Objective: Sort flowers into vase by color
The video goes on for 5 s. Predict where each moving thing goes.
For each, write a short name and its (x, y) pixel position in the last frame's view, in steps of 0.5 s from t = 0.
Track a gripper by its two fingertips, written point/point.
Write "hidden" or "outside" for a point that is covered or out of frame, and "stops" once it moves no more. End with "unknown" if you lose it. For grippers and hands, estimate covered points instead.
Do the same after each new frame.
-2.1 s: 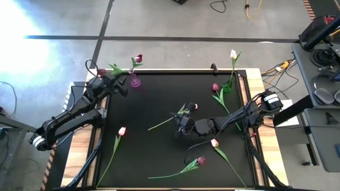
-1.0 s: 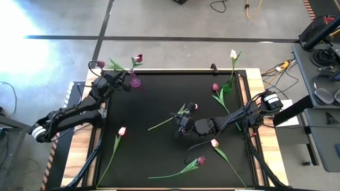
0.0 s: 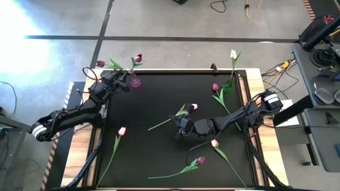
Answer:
dark purple tulip: (115, 67) (117, 66) (118, 65) (120, 62) (119, 63) (121, 62) (123, 61) stops
dark purple tulip: (135, 65) (136, 66) (137, 66) (138, 76) (132, 77) (134, 71) (136, 64) (137, 61) stops
left gripper: (122, 72)/(128, 73) (126, 69)/(131, 71) (131, 67)/(133, 68) (129, 69)/(132, 71) (126, 70)/(128, 71) (125, 71)/(129, 72) (125, 73)/(129, 74) (131, 86)/(134, 87) (138, 97)/(139, 99) (140, 101)/(141, 102) (142, 103)/(142, 105)
right gripper: (169, 116)/(170, 115) (169, 116)/(170, 115) (169, 116)/(170, 115) (169, 116)/(170, 115) (169, 116)/(170, 115) (169, 116)/(170, 115) (168, 116)/(170, 115) (177, 121)/(180, 118) (196, 134)/(202, 128) (211, 149)/(218, 144) (218, 154)/(223, 151)

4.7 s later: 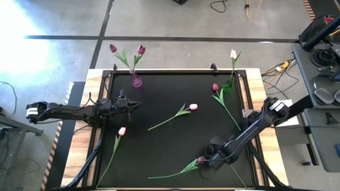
light pink tulip: (227, 160) (225, 158) (211, 129) (229, 90) (239, 76) (238, 74) (224, 83) (233, 76) (245, 67) (243, 70) (241, 72)
right gripper: (217, 155)/(225, 151) (218, 151)/(221, 149) (205, 121)/(207, 120) (227, 82)/(229, 81) (240, 67)/(242, 67) (239, 65)/(242, 65) (221, 76)/(223, 75) (231, 69)/(233, 68) (248, 63)/(250, 63) (246, 65)/(248, 65) (244, 68)/(246, 67)

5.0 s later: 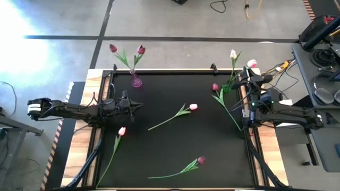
light pink tulip: (241, 72) (240, 75) (239, 77) (239, 80) stops
dark purple tulip: (183, 170) (183, 170) (183, 170) (183, 170) (183, 170) (183, 170) (183, 170) (183, 171) (184, 172) (183, 165) (175, 150)
left gripper: (144, 104)/(144, 106) (144, 104)/(144, 106) (144, 104)/(144, 106) (144, 104)/(144, 106) (145, 109)/(145, 111) (156, 123)/(155, 126) (170, 141)/(167, 146) (182, 158)/(179, 166) (186, 168)/(185, 174) (188, 163)/(188, 166) (181, 148)/(180, 151)
right gripper: (244, 68)/(246, 67) (242, 66)/(246, 63) (240, 63)/(246, 60) (238, 61)/(245, 57) (211, 90)/(219, 87) (201, 107)/(206, 106) (198, 117)/(200, 116) stops

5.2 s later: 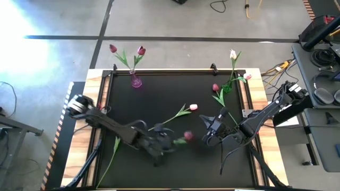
dark purple tulip: (171, 143) (142, 105) (125, 79) (121, 62) (123, 56) (125, 53) (126, 53) (127, 57) (127, 60) stops
left gripper: (175, 141)/(175, 144) (142, 107)/(143, 109) (125, 81)/(127, 83) (121, 63)/(123, 64) (122, 56)/(124, 57) (124, 53)/(126, 54) (125, 53)/(128, 54) (125, 57)/(128, 59) (123, 58)/(129, 61) (121, 62)/(127, 66) (124, 71)/(129, 75)

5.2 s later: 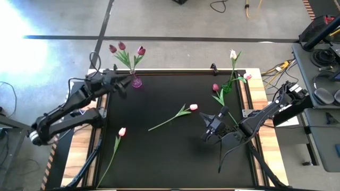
light pink tulip: (113, 154) (113, 154) (113, 154) (113, 154) (112, 154) (120, 150) (142, 136) (156, 129) (160, 122) (161, 121) (183, 105)
left gripper: (127, 76)/(132, 80) (132, 104)/(130, 109) (129, 127)/(123, 129) (120, 145)/(112, 143) (116, 144)/(114, 143) (126, 142)/(124, 141) (147, 132)/(146, 134) (158, 127)/(157, 129) (160, 121)/(160, 123) (160, 120)/(160, 122) (158, 119)/(158, 123)
right gripper: (199, 114)/(201, 112) (199, 114)/(201, 112) (199, 114)/(201, 112) (199, 115)/(200, 113) (198, 115)/(200, 114) (198, 115)/(200, 114) (193, 122)/(194, 121) (181, 130)/(183, 126) (170, 129)/(172, 123) (165, 123)/(165, 120) (184, 105)/(185, 103)

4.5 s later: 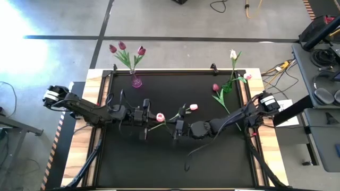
light pink tulip: (161, 121) (183, 105) (205, 88) (223, 74) (229, 69) (235, 64) (236, 63) (235, 62) (235, 60) (234, 65) (233, 71)
left gripper: (160, 120)/(160, 122) (158, 119)/(158, 123) (156, 117)/(156, 124) stops
right gripper: (165, 123)/(165, 120) (184, 105)/(185, 103) (204, 87)/(205, 85) (221, 71)/(223, 70) (228, 67)/(230, 66) (234, 62)/(237, 62) (235, 61)/(237, 60) (234, 60)/(236, 60) (235, 58)/(237, 58) (234, 60)/(236, 60) (231, 63)/(240, 61)

